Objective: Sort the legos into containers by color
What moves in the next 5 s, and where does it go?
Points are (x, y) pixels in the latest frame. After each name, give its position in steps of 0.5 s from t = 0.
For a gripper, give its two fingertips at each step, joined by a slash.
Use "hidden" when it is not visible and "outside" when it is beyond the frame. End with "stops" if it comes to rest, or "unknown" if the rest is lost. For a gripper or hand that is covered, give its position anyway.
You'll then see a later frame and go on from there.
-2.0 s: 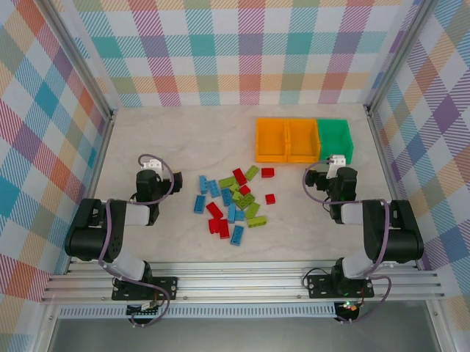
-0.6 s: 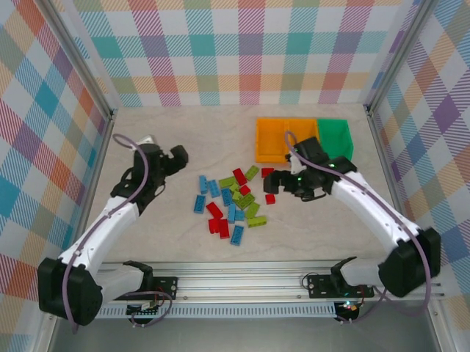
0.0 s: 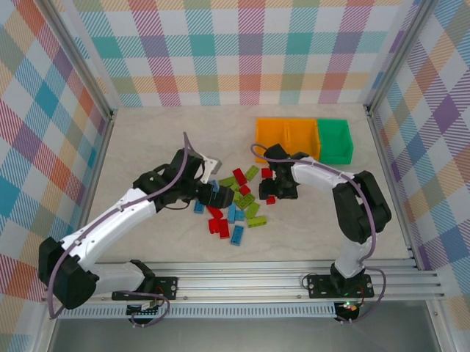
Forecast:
small red lego brick: (270, 199) (270, 199) hidden hidden (326, 144) hidden hidden hidden (326, 144) stops
blue lego brick: hidden (203, 184) hidden (203, 184) hidden (203, 184) (203, 185) (204, 185) (212, 179) (232, 162) hidden
robot's left gripper: (208, 189)/(230, 197) (216, 199)/(229, 222) (215, 192)/(228, 218) (214, 186)/(228, 212) (216, 176)/(239, 189) (227, 171)/(252, 170) (209, 176)/(227, 171) (198, 177)/(210, 173) (200, 182)/(206, 180) (228, 158)/(233, 157) (269, 123)/(274, 124)
robot's right gripper: (265, 197)/(284, 197) (267, 198)/(273, 197) (306, 150)/(311, 151) (327, 131)/(332, 134) (325, 131)/(335, 136) (304, 150)/(319, 157) (274, 194)/(291, 199) (271, 196)/(289, 203) (271, 196)/(290, 203) (275, 192)/(295, 199) (284, 191)/(304, 199)

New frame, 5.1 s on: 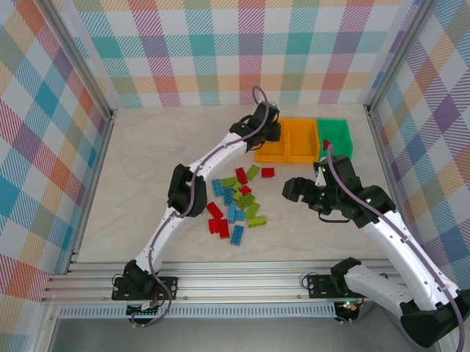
green lego brick: (256, 221) (256, 221) (256, 221) (256, 221) (259, 223) (271, 213) (297, 169) hidden hidden hidden hidden
robot's left gripper: (269, 128)/(275, 128) (270, 133)/(280, 135) (214, 178)/(227, 204) (209, 216)/(210, 248) (209, 220)/(209, 251) (212, 216)/(213, 248) (211, 213)/(214, 244) (209, 211)/(213, 242) stops
robot's right gripper: (285, 191)/(305, 200) (285, 191)/(305, 200) (258, 211)/(277, 223) (250, 220)/(264, 232) (254, 219)/(263, 227) (266, 208)/(272, 214) (305, 140)/(313, 144) (302, 132)/(312, 136) (300, 142)/(313, 147) (261, 173)/(285, 175) (260, 170)/(276, 170)

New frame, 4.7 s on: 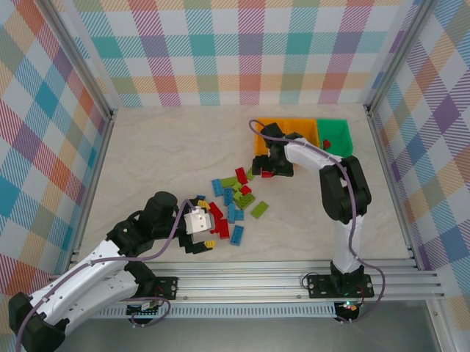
red lego brick: (268, 172) (270, 172) (272, 172) hidden (332, 148) (330, 153) hidden (330, 153) stops
robot's left gripper: (209, 209)/(214, 239) (209, 209)/(214, 239) (209, 209)/(214, 239) (208, 208)/(214, 239) (208, 207)/(214, 237) (206, 171)/(229, 186) (226, 167)/(248, 168) (252, 162)/(265, 166) (250, 171)/(259, 175) (251, 176)/(256, 178) (293, 134)/(298, 136)
robot's right gripper: (259, 173)/(281, 174) (262, 171)/(276, 171) (272, 162)/(282, 163) (328, 131)/(337, 137) (328, 137)/(341, 146) (327, 140)/(343, 150) (291, 180)/(312, 187) (296, 196)/(317, 203) (295, 196)/(317, 203) (296, 192)/(318, 201) (302, 187)/(325, 198)

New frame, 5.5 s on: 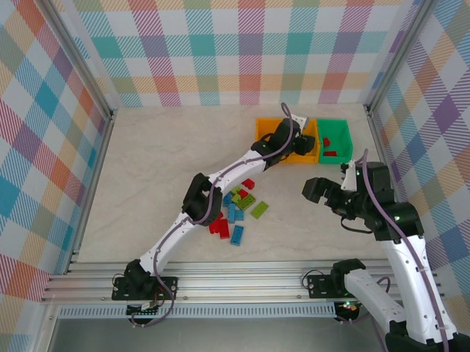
blue lego brick: hidden hidden (200, 204) (213, 186) (226, 168) hidden (272, 142) (264, 146) hidden hidden hidden
robot's left gripper: (301, 136)/(312, 139) (274, 127)/(289, 129) (193, 183)/(208, 180) (192, 201)/(207, 199) (197, 198)/(204, 198) (248, 137)/(255, 136) (268, 131)/(277, 131) (252, 138)/(265, 139) (196, 176)/(211, 195) (188, 210)/(200, 238) (187, 211)/(200, 239)
robot's right gripper: (305, 188)/(328, 199) (305, 191)/(327, 203) (289, 186)/(309, 198) (261, 203)/(282, 209) (261, 201)/(282, 207) (272, 186)/(294, 195) (278, 193)/(301, 202) (277, 196)/(300, 205) (246, 188)/(268, 187) (238, 179)/(252, 176) (246, 180)/(252, 179)

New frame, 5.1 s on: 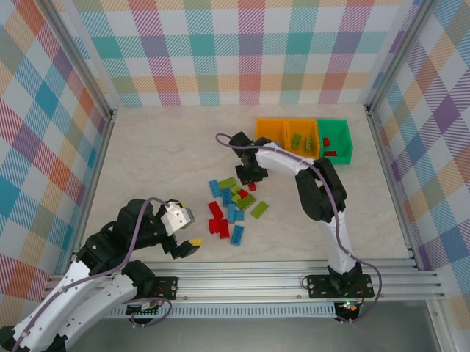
long red lego brick: (250, 183) hidden (335, 144) hidden hidden (335, 138) stops
blue lego brick: (215, 188) (215, 188) (215, 188) (215, 188) (215, 188) (215, 188) (213, 190) (211, 189) (257, 155) hidden (269, 137)
robot's left gripper: (188, 210)/(201, 238) (190, 187)/(210, 209) (181, 187)/(207, 194) (186, 194)/(213, 194) (200, 186)/(219, 181) (206, 189)/(217, 185) (206, 190)/(218, 186) (206, 192)/(213, 190) (260, 141)/(267, 140) (271, 127)/(280, 128) (261, 126)/(273, 128)
robot's right gripper: (248, 181)/(253, 179) (302, 145)/(307, 146) (335, 140)/(340, 143) (329, 142)/(338, 146) (275, 185)/(288, 187) (269, 204)/(282, 207) (262, 204)/(277, 208) (258, 202)/(273, 206) (278, 181)/(295, 186) (288, 186)/(306, 193) (286, 190)/(304, 195)

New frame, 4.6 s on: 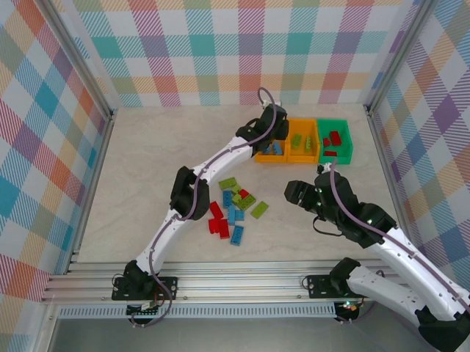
green lego brick: (259, 210) (259, 210) (259, 210) (259, 210) (263, 212) (269, 213) hidden hidden (298, 150) stops
robot's left gripper: (272, 124)/(283, 124) (253, 128)/(266, 131) (203, 189)/(212, 205) (199, 215)/(204, 243) (203, 215)/(206, 245) (204, 214)/(207, 246) (205, 211)/(210, 242) (199, 208)/(207, 238) (198, 187)/(217, 208) (213, 178)/(235, 178) (219, 193)/(231, 192)
robot's right gripper: (289, 187)/(307, 193) (282, 191)/(300, 196) (250, 205)/(269, 209) (253, 207)/(269, 212) (255, 212)/(269, 216) (265, 212)/(271, 214) (308, 150)/(314, 154) (298, 132)/(312, 137) (294, 153)/(309, 159) (270, 187)/(286, 189) (274, 191)/(291, 194)

